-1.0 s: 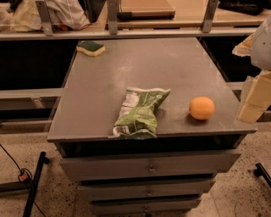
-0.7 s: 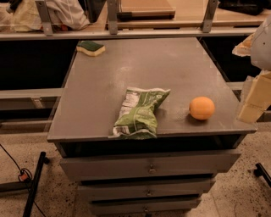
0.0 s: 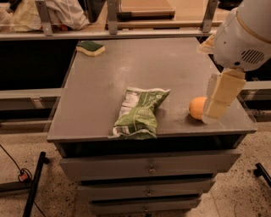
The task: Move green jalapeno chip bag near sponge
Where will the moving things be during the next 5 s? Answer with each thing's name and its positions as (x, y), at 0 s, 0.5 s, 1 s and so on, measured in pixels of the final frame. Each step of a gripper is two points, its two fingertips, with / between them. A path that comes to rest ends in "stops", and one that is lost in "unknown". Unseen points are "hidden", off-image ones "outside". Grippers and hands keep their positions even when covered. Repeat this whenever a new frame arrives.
green jalapeno chip bag: (140, 113) (140, 113) (140, 113) (138, 111) (134, 109) (132, 108) (132, 104) (133, 93) (134, 69) (135, 65) (138, 55)
robot gripper: (208, 121)/(199, 50) (182, 129)/(167, 63) (163, 142)/(145, 80) (148, 143)/(136, 94) (142, 135)/(134, 101) (139, 125)/(133, 102) (138, 113)/(134, 95) (137, 96)/(135, 83) (138, 70)/(136, 60) (138, 66)/(137, 56) (141, 56)/(140, 46)

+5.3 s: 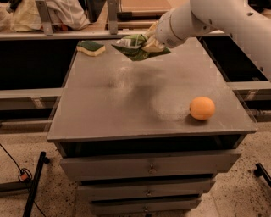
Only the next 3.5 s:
green jalapeno chip bag: (141, 47) (139, 44) (138, 41) (129, 43) (121, 45) (117, 44) (115, 44) (113, 47)
robot gripper: (142, 49)/(141, 39) (141, 46)/(141, 37) (141, 43)/(140, 35) (131, 46)/(131, 37) (123, 47)/(124, 39) (120, 47)/(120, 38) (118, 47)/(118, 37) (116, 48)/(118, 35)

